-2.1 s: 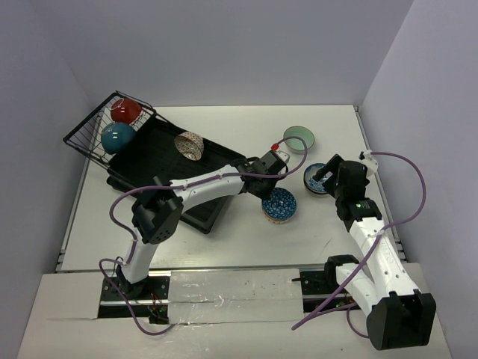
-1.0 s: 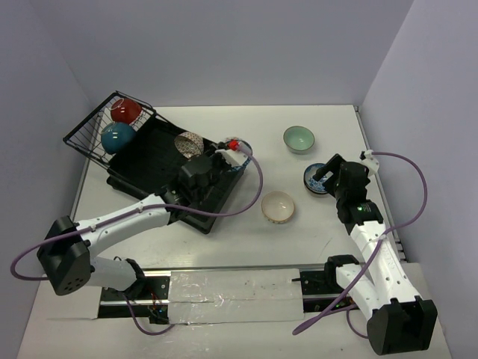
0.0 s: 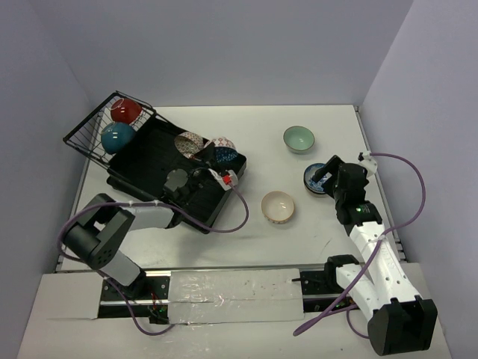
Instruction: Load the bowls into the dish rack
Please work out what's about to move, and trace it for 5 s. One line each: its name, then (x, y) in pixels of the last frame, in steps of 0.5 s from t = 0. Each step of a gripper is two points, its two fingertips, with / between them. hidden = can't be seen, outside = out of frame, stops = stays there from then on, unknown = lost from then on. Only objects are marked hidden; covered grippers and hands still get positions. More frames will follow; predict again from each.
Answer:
robot's left gripper: (214, 144)/(215, 144) (219, 150)/(219, 150) (218, 151)/(219, 151) (218, 151)/(219, 153) (217, 146)/(220, 154) (217, 138)/(231, 154) (257, 159)/(282, 171) (256, 189)/(278, 198) (255, 194)/(272, 199) (260, 197)/(269, 200) (264, 198)/(264, 198)

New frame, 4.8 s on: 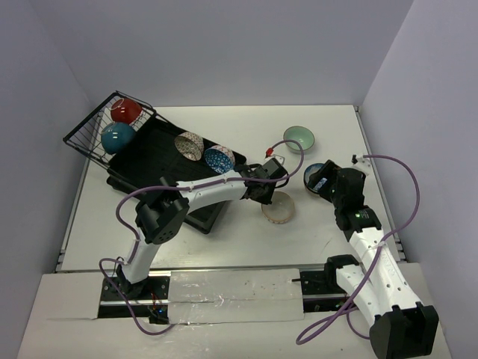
cream bowl with dark stripes outside: (278, 207) (270, 204) (209, 160) (174, 148) (175, 150) (179, 151) (220, 160) (229, 176) (228, 174) (225, 174) (213, 163)
robot's left gripper: (263, 199)/(266, 199) (255, 194)/(255, 194) (195, 149)/(195, 149) (161, 144)/(162, 145) (167, 148)/(167, 148) (160, 146)/(161, 146) (208, 158)/(209, 158) (213, 171)/(213, 171) (210, 169)/(211, 169) (208, 169)/(212, 169) (159, 161)/(182, 154)
robot's right gripper: (311, 176)/(331, 187) (311, 175)/(331, 187) (310, 175)/(329, 186) (308, 175)/(328, 186) (308, 175)/(329, 186) (307, 177)/(328, 187) (277, 179)/(298, 179) (241, 161)/(260, 159) (239, 166)/(249, 165) (243, 169)/(243, 169) (231, 154)/(231, 154)

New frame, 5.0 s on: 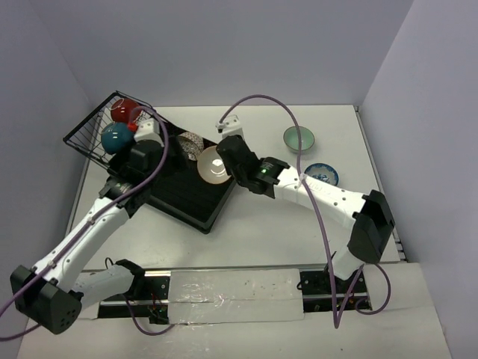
cream bowl with dark stripes outside: (215, 165) (187, 150) (182, 148) (184, 152) (182, 154) (184, 151) (182, 155) (181, 158) (185, 155) stops
robot's left gripper: (163, 161)/(187, 155) (122, 174)/(147, 160) (117, 188)/(140, 172) (104, 197)/(126, 178) stops
robot's right gripper: (232, 156)/(232, 156) (201, 142)/(201, 142) (188, 139)/(188, 139) (187, 143)/(188, 143) (185, 145)/(185, 145) (189, 143)/(189, 143) (186, 148)/(186, 148) (184, 153)/(185, 153) (192, 146)/(192, 146) (191, 145)/(191, 145) (186, 147)/(186, 147)

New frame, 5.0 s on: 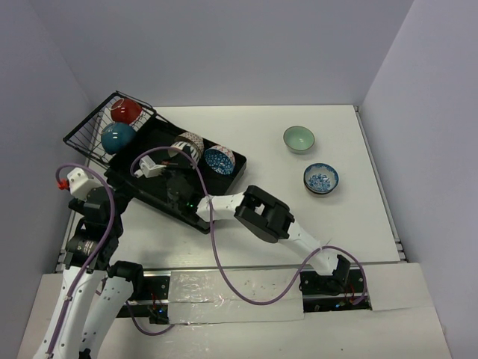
blue and white floral bowl: (320, 178) (320, 178) (320, 178) (320, 178) (320, 178) (320, 178) (320, 178) (320, 178) (313, 173) (283, 179) (265, 199)
robot's left gripper: (104, 199)/(126, 179) (103, 199)/(126, 180) (103, 199)/(125, 180) (103, 199)/(126, 180) (109, 191)/(133, 175) (122, 179)/(148, 166) (123, 178)/(149, 166) (124, 178)/(149, 166) (136, 173)/(162, 167) (181, 163)/(207, 172) (232, 191)/(251, 212)
robot's right gripper: (186, 147)/(186, 147) (180, 151)/(180, 151) (182, 166)/(185, 157) (182, 165)/(194, 147) (238, 141)/(266, 133) (323, 171)/(344, 184) (328, 177)/(340, 190) (333, 184)/(335, 186) (331, 181)/(331, 181) (300, 176)/(300, 176) (279, 201)/(279, 201)

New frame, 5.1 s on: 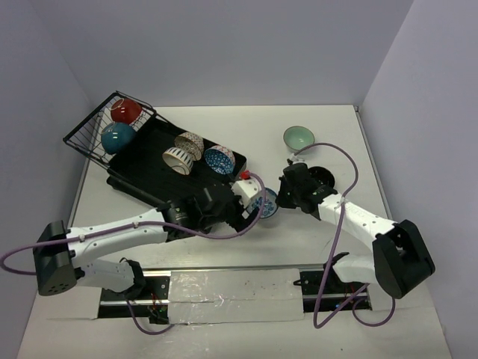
blue and white floral bowl: (262, 203) (263, 203) (263, 203) (264, 203) (265, 203) (265, 202) (265, 199) (238, 181) (201, 176) (169, 174) (164, 175)
robot's left gripper: (238, 195)/(255, 217) (252, 204)/(264, 228) (261, 217)/(265, 233) (263, 211)/(266, 223) (264, 219)/(265, 227) (266, 221)/(266, 224) (268, 219)/(268, 220) (248, 189)/(248, 190) (195, 183)/(196, 183) (169, 169)/(170, 168) (164, 168)/(164, 168)
robot's right gripper: (277, 200)/(278, 200) (273, 195)/(292, 197) (307, 180)/(331, 192) (311, 185)/(334, 197) (311, 186)/(334, 199) (310, 186)/(333, 198) (310, 185)/(333, 198) (310, 183)/(332, 195) (307, 184)/(330, 195) (303, 186)/(326, 196) (301, 184)/(324, 193)

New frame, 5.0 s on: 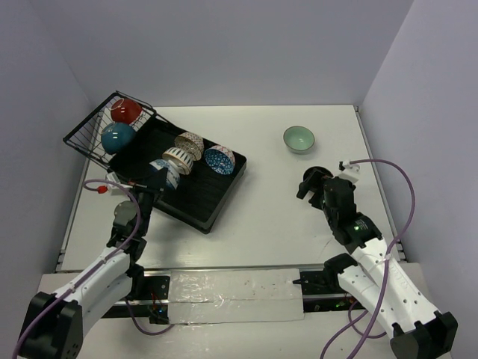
blue and white floral bowl: (164, 174) (164, 177) (165, 180) (163, 182) (161, 184) (162, 182) (162, 182) (162, 182) hidden hidden hidden
robot's left gripper: (165, 169)/(165, 168) (164, 171)/(164, 170) (165, 173)/(166, 173) (163, 177)/(163, 176) (161, 180)/(161, 178) (160, 183)/(162, 174) (157, 181)/(161, 167) (158, 162)/(174, 150) (215, 144)/(241, 151) (206, 158)/(231, 169) (201, 160)/(226, 171)
robot's right gripper: (301, 184)/(325, 194) (300, 184)/(323, 194) (297, 186)/(321, 194) (295, 181)/(319, 189) (294, 181)/(319, 189) (293, 181)/(318, 188) (294, 180)/(318, 188) (304, 179)/(327, 190) (324, 185)/(343, 202) (328, 186)/(339, 199) (329, 188)/(330, 190)

